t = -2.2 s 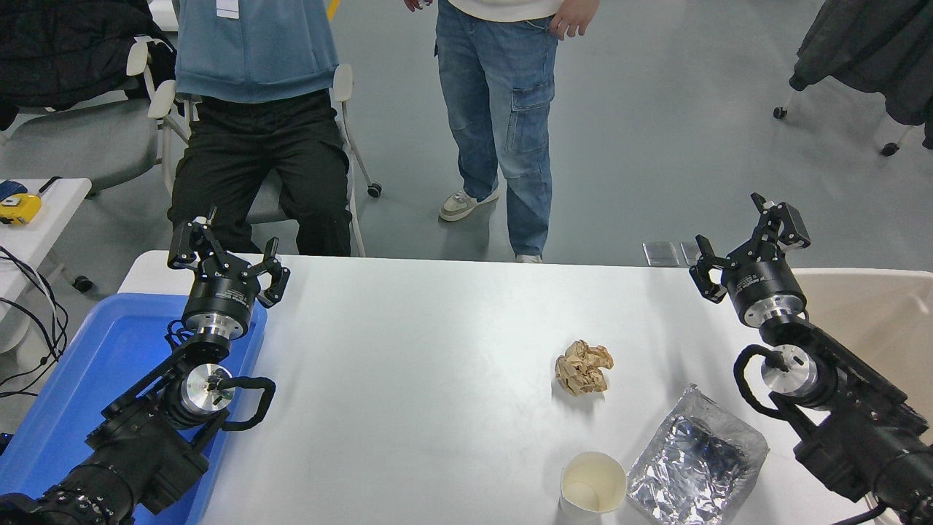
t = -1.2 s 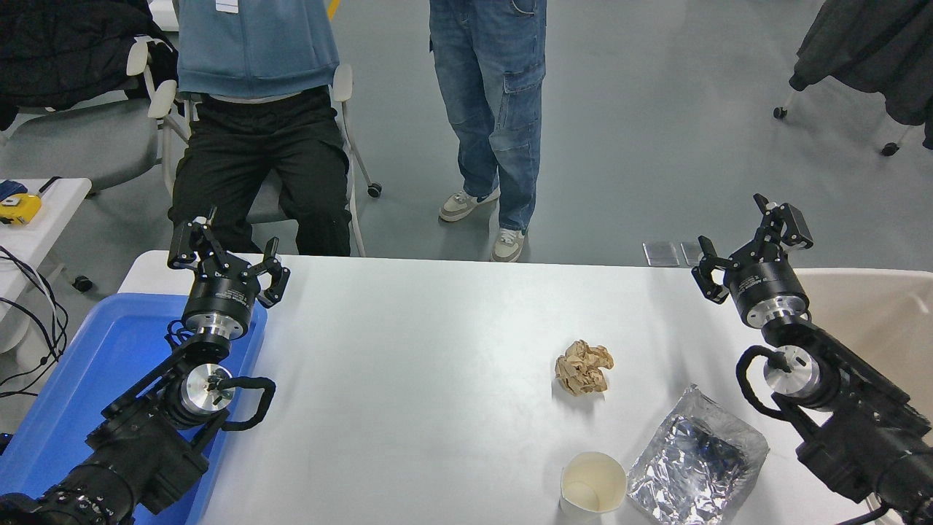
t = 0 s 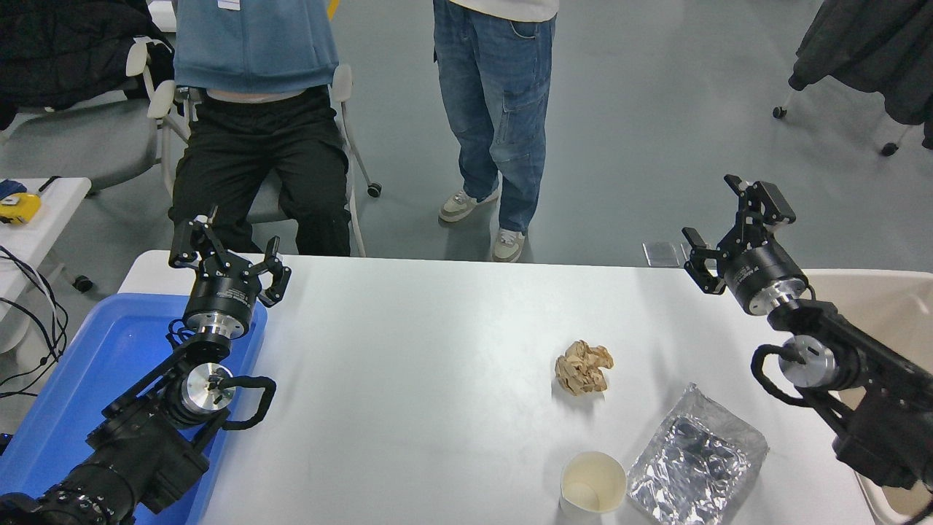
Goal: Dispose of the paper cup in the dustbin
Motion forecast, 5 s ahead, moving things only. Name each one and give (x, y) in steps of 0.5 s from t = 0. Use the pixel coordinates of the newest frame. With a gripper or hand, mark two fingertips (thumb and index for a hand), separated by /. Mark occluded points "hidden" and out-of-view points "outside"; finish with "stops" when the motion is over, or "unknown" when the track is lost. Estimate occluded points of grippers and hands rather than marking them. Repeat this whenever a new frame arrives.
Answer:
seated person's left hand (as seen in image): outside outside outside outside outside outside outside outside (219, 175)/(217, 188) (220, 188)/(194, 207) (219, 199)/(188, 215)
seated person's right hand (as seen in image): outside outside outside outside outside outside outside outside (308, 163)/(290, 176) (290, 167)/(276, 176) (283, 169)/(271, 172)
robot's right gripper: (731, 173)/(690, 221) (633, 193)/(635, 242) (552, 316)/(592, 322) (600, 409)/(641, 387) (642, 413)/(691, 408) (636, 435)/(685, 431) (605, 477)/(650, 458) (598, 484)/(642, 463) (595, 480)/(631, 462) (602, 473)/(602, 473) (599, 468)/(599, 468)

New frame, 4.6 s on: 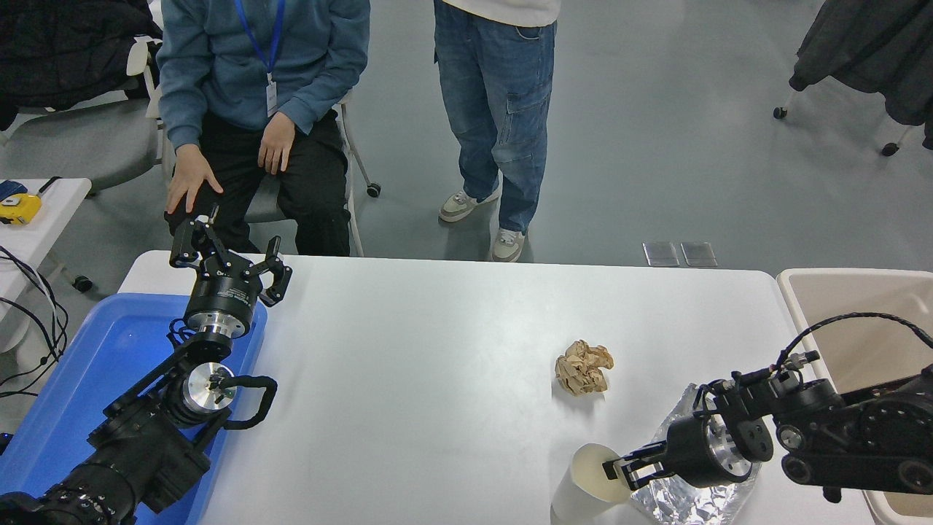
white paper cup: (590, 486) (589, 473) (622, 377) (651, 294) (707, 242) (806, 176) (927, 210) (920, 298) (916, 358) (914, 369) (860, 388)
seated person's right hand (as seen in image): (284, 168)/(273, 174) (283, 169)/(271, 172) (278, 168)/(267, 171) (274, 166)/(264, 171) (273, 166)/(262, 171) (273, 165)/(264, 169) (271, 164)/(259, 169) (263, 149)/(257, 158) (258, 140)/(254, 152) stops
third person's hand: outside outside outside outside outside outside (13, 112)/(26, 122) (25, 147)/(39, 152) (31, 164)/(46, 167) stops
robot's right gripper: (602, 473)/(602, 473) (601, 461)/(601, 461) (628, 372)/(628, 372) (667, 284)/(667, 284) (731, 232)/(731, 232) (848, 180)/(848, 180) outside outside outside outside outside/(918, 410)

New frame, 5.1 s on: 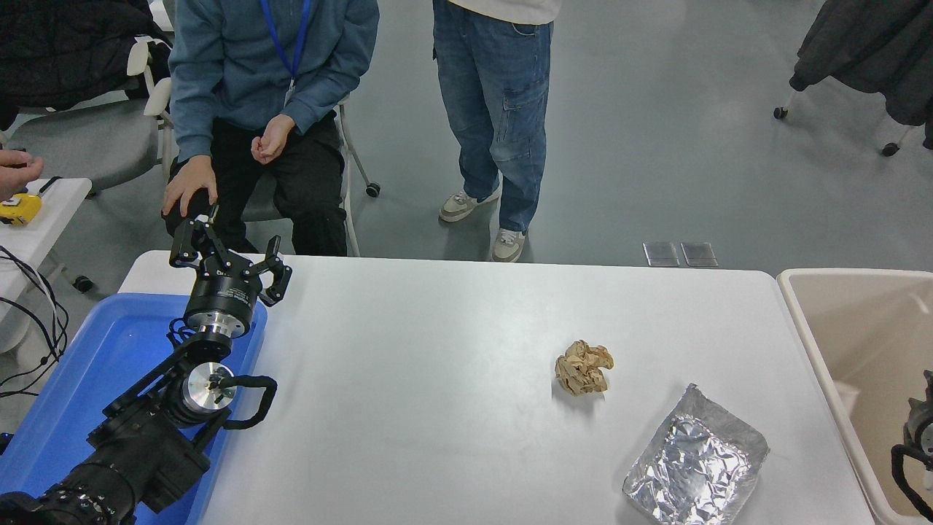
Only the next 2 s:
third person's hand: (28, 157)/(42, 162) (29, 157)/(39, 163) (26, 140)/(35, 147) (25, 130)/(32, 137) outside
robot's right gripper: outside/(917, 409) outside/(919, 408) outside/(925, 394) (918, 282)/(863, 321) (838, 228)/(783, 268)

